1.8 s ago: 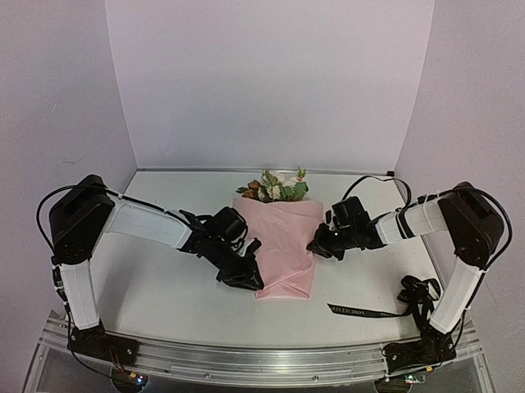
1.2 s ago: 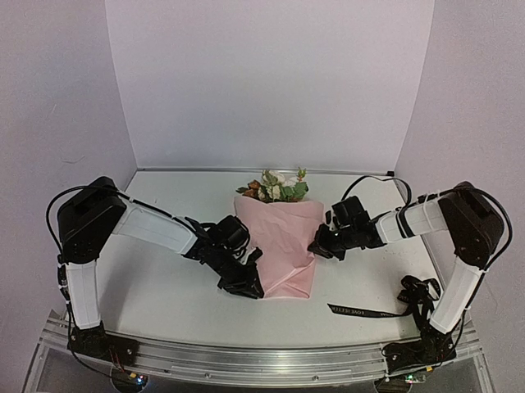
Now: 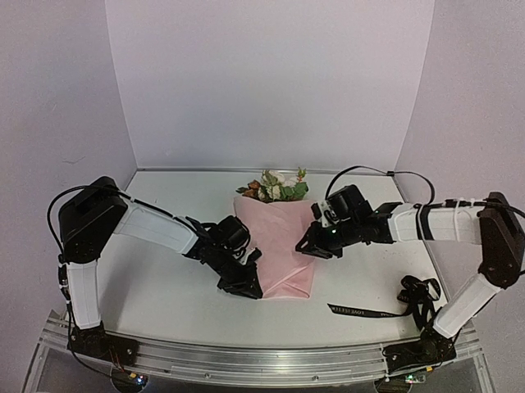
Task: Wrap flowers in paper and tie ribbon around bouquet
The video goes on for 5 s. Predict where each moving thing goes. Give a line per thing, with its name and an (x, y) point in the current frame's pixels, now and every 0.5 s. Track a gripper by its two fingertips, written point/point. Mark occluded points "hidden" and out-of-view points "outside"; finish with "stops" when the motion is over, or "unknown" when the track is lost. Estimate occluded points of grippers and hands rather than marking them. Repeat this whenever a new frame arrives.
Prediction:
left gripper: (262, 296)/(258, 299) (263, 290)/(258, 293) (264, 284)/(258, 288) (263, 276)/(258, 281) (259, 265)/(253, 270) (253, 248)/(248, 253) (241, 225)/(235, 231) (229, 203)/(223, 210) (222, 196)/(215, 204) (228, 217)/(219, 225) (225, 222)/(217, 230)
right gripper: (295, 248)/(301, 253) (288, 260)/(293, 265) (280, 273)/(286, 277) (275, 281)/(281, 285) (275, 281)/(281, 285) (275, 279)/(281, 283) (278, 267)/(285, 272) (280, 256)/(289, 262) (297, 254)/(309, 259) (337, 304)/(347, 311) (333, 302)/(343, 317)

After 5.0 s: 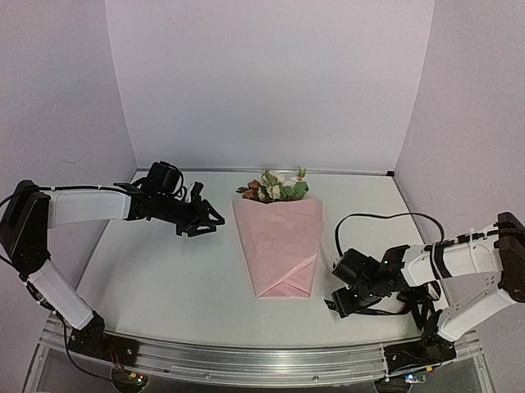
black printed ribbon: (407, 303) (407, 303) (406, 304) (406, 304) (406, 304) (405, 306) (401, 304) (389, 284) (364, 282) (348, 280) (333, 275)
left gripper: (225, 222)/(217, 230) (223, 222)/(215, 230) (222, 224)/(213, 233) (222, 224)/(214, 233) (222, 224)/(214, 233) (224, 223)/(215, 232) (240, 221)/(233, 229) (274, 225)/(271, 231) (292, 246)/(287, 253) (289, 238)/(284, 245) (264, 209)/(261, 216)
right gripper: (333, 301)/(342, 317) (331, 300)/(338, 316) (357, 302)/(363, 313) (392, 307)/(406, 314) (395, 312)/(411, 324) (388, 318)/(403, 331) (375, 296)/(391, 305) (340, 247)/(347, 253) (303, 240)/(309, 246) (303, 244)/(315, 252) (343, 262)/(369, 276)

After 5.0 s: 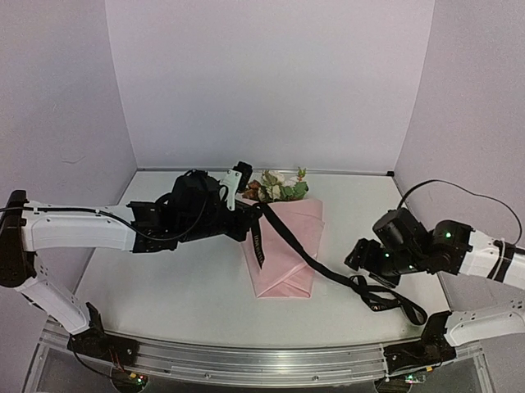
black printed ribbon: (332, 275) (300, 257) (283, 246) (281, 244) (275, 239) (266, 247) (266, 242) (259, 263) (266, 278) stops
left gripper: (262, 207)/(259, 214) (231, 155)/(228, 162) (231, 132)/(229, 139) (226, 129)/(225, 137) (216, 127)/(215, 134) (156, 114)/(157, 122) (115, 144)/(117, 151) (115, 216)/(113, 222) (116, 252)/(111, 258) (132, 217)/(100, 248) (171, 217)/(141, 242)
right gripper: (346, 263)/(372, 278) (377, 298)/(395, 310) (358, 288)/(379, 291) (351, 280)/(364, 282) (346, 278)/(356, 280) (391, 235)/(401, 240) (423, 230)/(433, 234) (416, 253)/(430, 260) (411, 266)/(422, 275) (393, 257)/(417, 271) (348, 252)/(374, 264)

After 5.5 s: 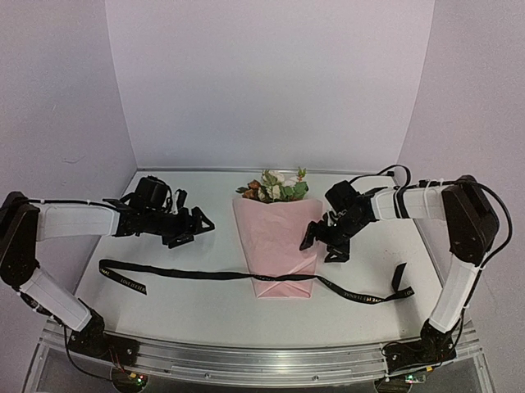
flower bouquet in pink paper: (279, 234) (279, 234) (279, 234) (279, 234) (279, 234) (279, 234) (279, 233) (278, 232) (276, 234) (272, 242) (269, 255)
black printed ribbon: (262, 278) (262, 278) (262, 282) (262, 288) (261, 295) (261, 300) stops
left gripper: (215, 227)/(194, 240) (243, 251)/(226, 257) (245, 276)/(236, 279) (244, 272)/(234, 276) (243, 266)/(232, 271) (245, 261)/(232, 266) (251, 256)/(239, 261) (258, 251)/(246, 256) (257, 252)/(245, 257) (249, 259)/(238, 264) (236, 262)/(226, 270)
right gripper: (300, 249)/(325, 261) (302, 258)/(326, 271) (301, 272)/(326, 282) (302, 271)/(328, 281) (303, 270)/(330, 279) (303, 267)/(329, 276) (302, 263)/(320, 269) (301, 259)/(312, 263) (299, 259)/(307, 262) (296, 266)/(304, 269) (294, 281)/(304, 286)

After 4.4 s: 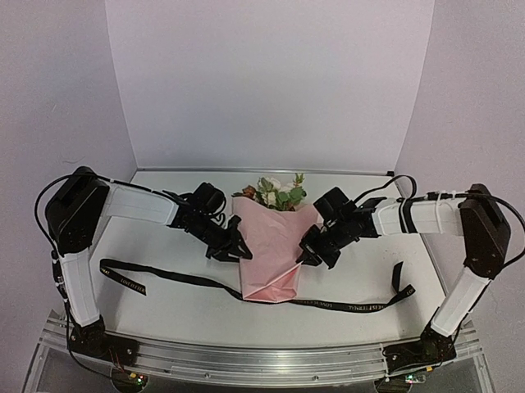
flower bouquet in pink paper: (272, 238) (269, 253) (271, 256) stops
left gripper: (252, 257)/(240, 261) (242, 264)/(232, 271) (215, 246)/(199, 260) (166, 250)/(145, 271) (133, 255)/(114, 277) (123, 253)/(108, 269) (119, 254)/(107, 267) (116, 261)/(107, 269) (111, 259)/(106, 265) (110, 263)/(105, 268) (109, 267)/(103, 273)
right gripper: (296, 261)/(304, 264) (295, 279)/(303, 283) (290, 275)/(310, 288) (314, 276)/(341, 286) (341, 282)/(370, 289) (357, 285)/(388, 292) (363, 288)/(394, 294) (370, 293)/(400, 300) (372, 293)/(398, 305) (373, 297)/(396, 309) (374, 300)/(393, 314)

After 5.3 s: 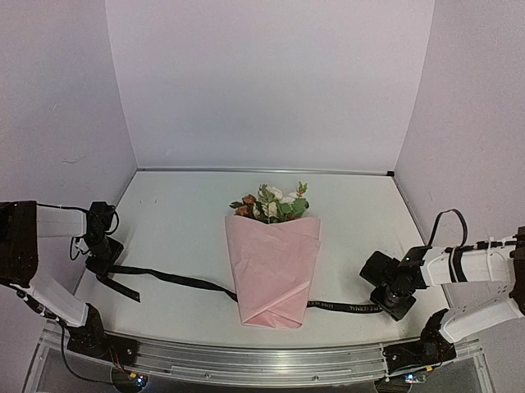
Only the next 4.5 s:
black printed ribbon: (258, 300) (255, 298) (252, 296) (251, 288) (253, 270) (256, 266) (261, 264) (267, 261) (291, 250) (301, 263)
left gripper: (108, 269)/(103, 275) (113, 258)/(107, 265) (118, 247)/(111, 255) (124, 239)/(115, 247) (131, 237)/(121, 246) (141, 218)/(134, 227) (152, 199)/(147, 207) (174, 181)/(172, 189) (268, 173)/(264, 181) (316, 234)/(310, 241)
right gripper: (375, 302)/(392, 316) (374, 288)/(389, 300) (373, 274)/(385, 283) (376, 260)/(386, 268) (385, 246)/(393, 253) (383, 239)/(392, 246) (380, 232)/(390, 240) (377, 225)/(387, 232) (373, 212)/(382, 219) (368, 215)/(377, 222)

